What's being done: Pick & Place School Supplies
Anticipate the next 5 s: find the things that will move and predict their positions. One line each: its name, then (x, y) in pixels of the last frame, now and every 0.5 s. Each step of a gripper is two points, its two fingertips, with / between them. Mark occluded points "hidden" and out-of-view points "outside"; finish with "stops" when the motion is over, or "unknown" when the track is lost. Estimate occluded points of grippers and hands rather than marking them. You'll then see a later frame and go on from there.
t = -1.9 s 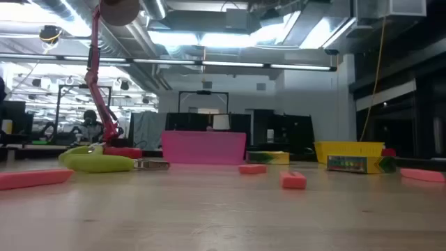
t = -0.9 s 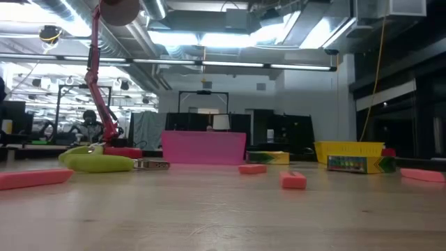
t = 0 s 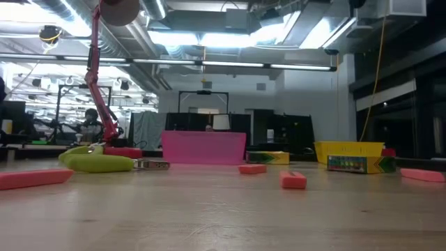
robot's left gripper: outside outside outside outside outside outside outside outside outside outside (187, 1)/outside
robot's right gripper: outside outside outside outside outside outside outside outside (414, 34)/(408, 39) (398, 82)/(397, 81) (397, 106)/(399, 105)

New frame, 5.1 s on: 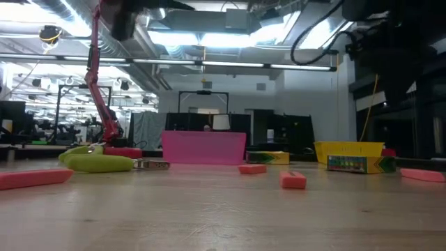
yellow and green crayon box: (361, 165) (361, 165) (361, 165) (355, 165) (342, 165) (338, 165) (335, 165) (318, 165) (296, 165) (271, 165) (246, 165)
pink eraser: (252, 169) (252, 169) (252, 169) (252, 169) (252, 169) (252, 169) (252, 169) (252, 169) (239, 169) (218, 169) (196, 169)
robot's left gripper: (197, 9)/outside outside (204, 61)/(213, 43) (234, 84)/(241, 68) (235, 91)/(241, 79) (224, 107)/(231, 96) (230, 91)/(237, 79) (210, 121)/(218, 112) (189, 138)/(198, 131) (188, 144)/(197, 137) (201, 155)/(211, 148)
robot's right gripper: (389, 107)/(391, 106) (392, 131)/(395, 131) (389, 147)/(392, 146) (374, 156)/(377, 156) (355, 154)/(358, 155) (344, 147)/(347, 149) (363, 153)/(365, 154) (354, 172)/(356, 172) (299, 168)/(301, 169) (274, 162)/(276, 163) (275, 163)/(277, 163)

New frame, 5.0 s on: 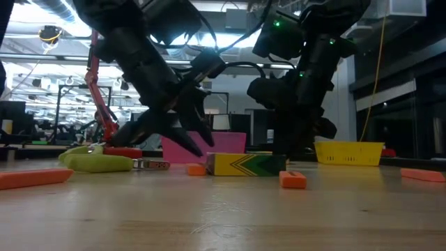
yellow and green crayon box: (246, 165) (246, 165) (247, 165) (247, 165) (246, 164) (244, 163) (230, 148) (223, 130) (218, 112) (216, 118) (215, 131)
pink eraser: (196, 169) (196, 169) (197, 169) (197, 169) (197, 169) (197, 169) (185, 168) stops
robot's left gripper: (201, 155)/(211, 148) (194, 161)/(204, 154) (199, 165)/(209, 158) (202, 165)/(211, 158) (200, 166)/(209, 160) (201, 170)/(201, 170) (202, 140)/(202, 140) (203, 84)/(203, 84) (202, 85)/(202, 85) (200, 97)/(200, 97) (218, 108)/(218, 108)
robot's right gripper: (275, 163)/(277, 163) (274, 162)/(276, 163) (274, 162)/(276, 163) (273, 162)/(275, 162) (269, 160)/(271, 161) (268, 159)/(269, 160) (265, 153)/(266, 154) (257, 106)/(259, 107) (253, 87)/(255, 88) (246, 72)/(247, 73) (249, 75)/(250, 76)

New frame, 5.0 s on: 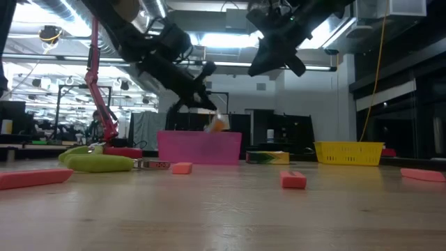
yellow and green crayon box: (215, 131) (223, 133) (223, 136) (217, 142) hidden hidden hidden hidden hidden hidden hidden
robot's left gripper: (218, 108)/(218, 108) (226, 112)/(226, 112) (214, 125)/(214, 125) (203, 124)/(206, 122) (195, 118)/(200, 115) (199, 127)/(202, 125) (210, 138)/(210, 138) (207, 144)/(207, 144) (207, 133)/(207, 133) (210, 95)/(210, 94) (195, 49)/(195, 49)
robot's right gripper: (249, 75)/(250, 76) (251, 77)/(252, 78) (253, 78)/(254, 79) (253, 77)/(254, 78) (253, 77)/(254, 78) (253, 75)/(254, 76) (253, 76)/(255, 77) (260, 69)/(262, 70) (287, 62)/(288, 63) (306, 100)/(307, 101) (282, 124)/(283, 125)

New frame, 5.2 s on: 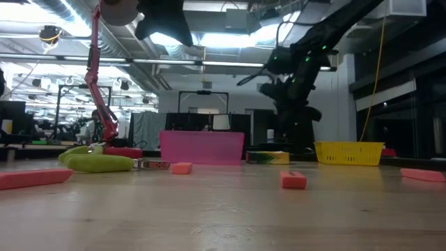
yellow and green crayon box: (268, 158) (268, 158) (270, 158) (279, 161) (294, 164) (300, 166) (286, 166) (261, 167) stops
pink eraser: (293, 180) (293, 180) (293, 180) (293, 180) (293, 180) (293, 180) (281, 180) (262, 181) stops
robot's left gripper: (191, 46)/(191, 46) (187, 44)/(188, 44) (188, 40)/(188, 39) (184, 33)/(184, 32) (176, 25)/(176, 24) (165, 16)/(165, 15) (127, 23)/(127, 22) (79, 42)/(79, 41) (107, 72)/(113, 60) (158, 124)/(168, 116) (207, 161)/(207, 161)
robot's right gripper: (277, 134)/(278, 135) (274, 146)/(275, 146) (285, 158)/(286, 158) (294, 158)/(295, 159) (309, 123)/(309, 124) (334, 147)/(335, 147) (323, 161)/(324, 162) (258, 134)/(259, 135) (321, 125)/(325, 126) (321, 160)/(327, 161) (306, 157)/(312, 158)

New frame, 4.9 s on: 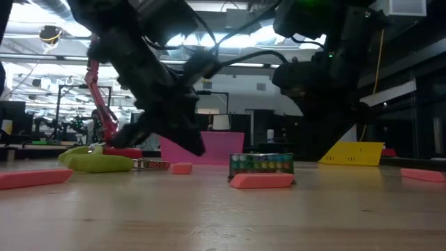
yellow and green crayon box: (261, 167) (261, 167) (261, 167) (261, 166) (242, 165) (244, 143) (245, 153) (247, 164) (254, 164) (253, 164) (249, 162)
pink eraser: (182, 168) (183, 168) (184, 169) (186, 169) (191, 169) stops
pink eraser: (262, 181) (262, 181) (262, 181) (262, 181) (252, 181) stops
robot's left gripper: (201, 155)/(202, 154) (215, 164)/(216, 164) (217, 162)/(217, 162) (222, 169)/(222, 169) (239, 165)/(240, 165) (254, 127)/(254, 127) (230, 124)/(230, 124) (201, 146)/(201, 146) (205, 168)/(206, 167) (213, 165)/(213, 165) (218, 162)/(218, 162)
robot's right gripper: (309, 157)/(315, 159) (293, 153)/(299, 156) (295, 158)/(301, 161) (283, 160)/(289, 164) (271, 166)/(276, 169) (246, 139)/(250, 142) (254, 129)/(258, 131) (291, 147)/(294, 148) (296, 154)/(299, 156) (291, 163)/(294, 164) (280, 157)/(283, 158)

